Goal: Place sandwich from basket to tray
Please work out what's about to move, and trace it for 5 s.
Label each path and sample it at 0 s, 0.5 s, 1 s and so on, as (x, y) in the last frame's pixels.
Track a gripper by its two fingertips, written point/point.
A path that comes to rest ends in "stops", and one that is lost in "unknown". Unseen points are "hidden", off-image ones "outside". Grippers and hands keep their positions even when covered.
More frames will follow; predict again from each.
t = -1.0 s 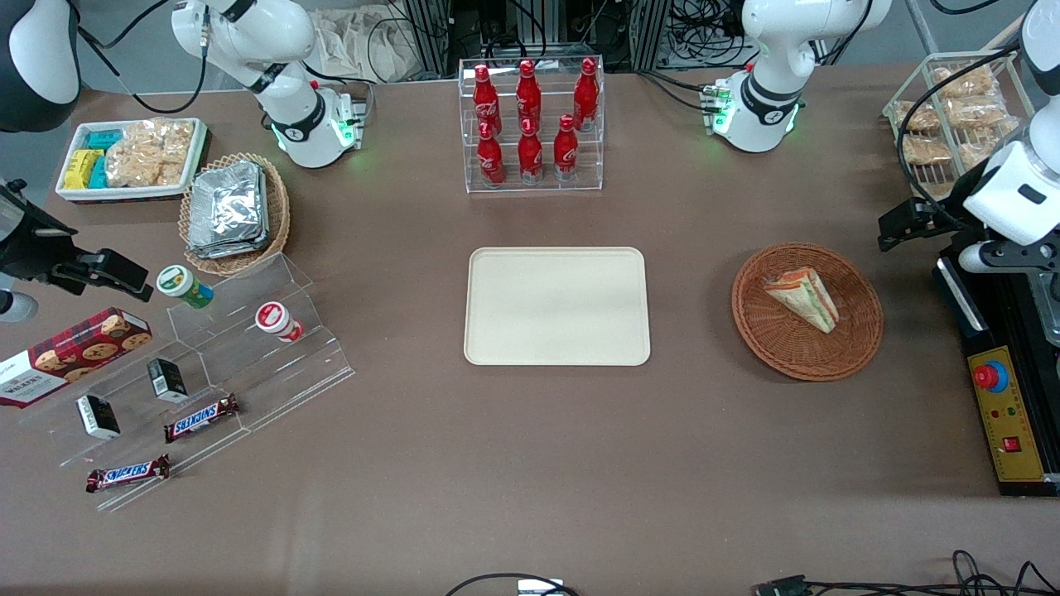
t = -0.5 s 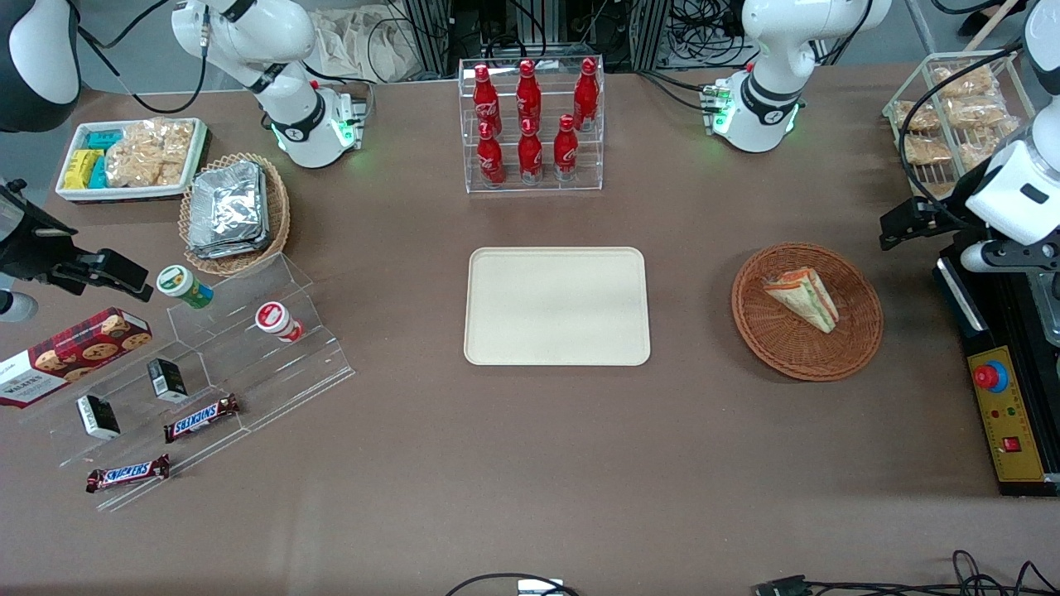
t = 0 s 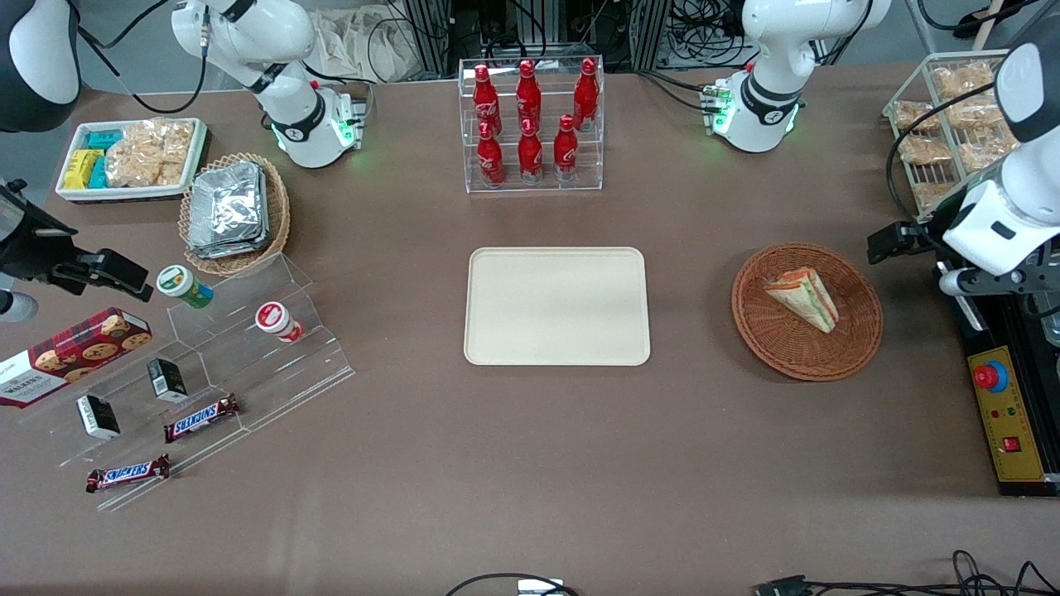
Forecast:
triangular wrapped sandwich: (805, 298) (805, 298) (805, 298) (805, 298) (805, 298) (805, 298) (807, 299) (813, 298) (795, 299) (735, 306) (675, 312)
gripper: (873, 259)/(935, 255) (849, 279)/(899, 266) (831, 291)/(871, 270) (813, 296)/(846, 271) (801, 297)/(832, 273) (792, 301)/(821, 277) (794, 299)/(811, 286) (808, 295)/(817, 288) (795, 287)/(805, 283) (725, 283)/(736, 281) (669, 281)/(678, 282)

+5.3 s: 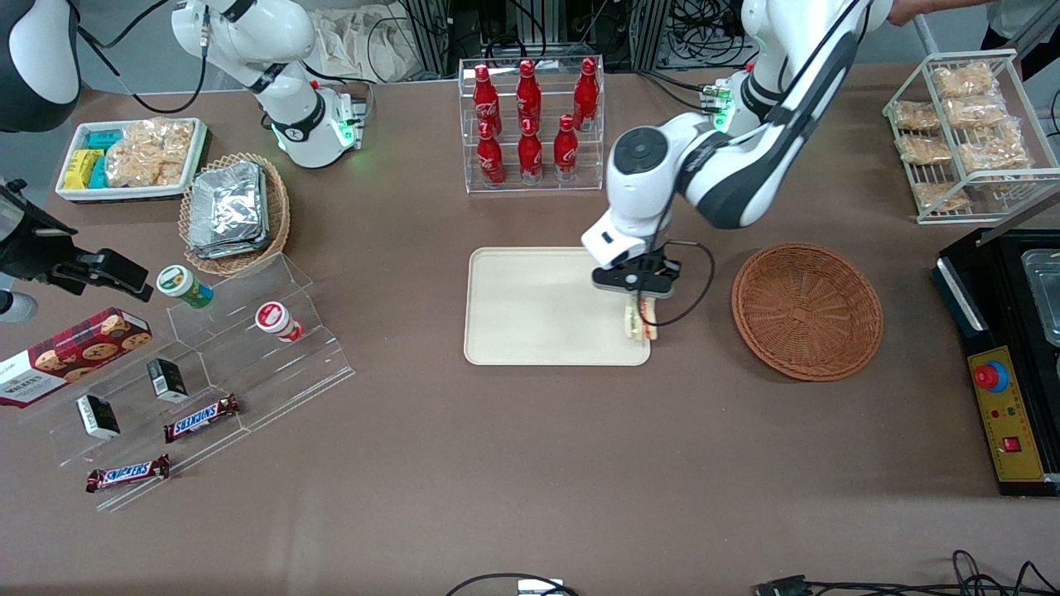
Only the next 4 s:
triangular wrapped sandwich: (641, 316) (615, 311) (605, 309) stops
gripper: (636, 290)/(644, 291) (602, 300)/(610, 302) (599, 297)/(608, 298) (585, 300)/(623, 301) (601, 324)/(647, 317) (636, 345)/(685, 329) (681, 350)/(731, 330) (708, 340)/(760, 323) (788, 294)/(846, 285)

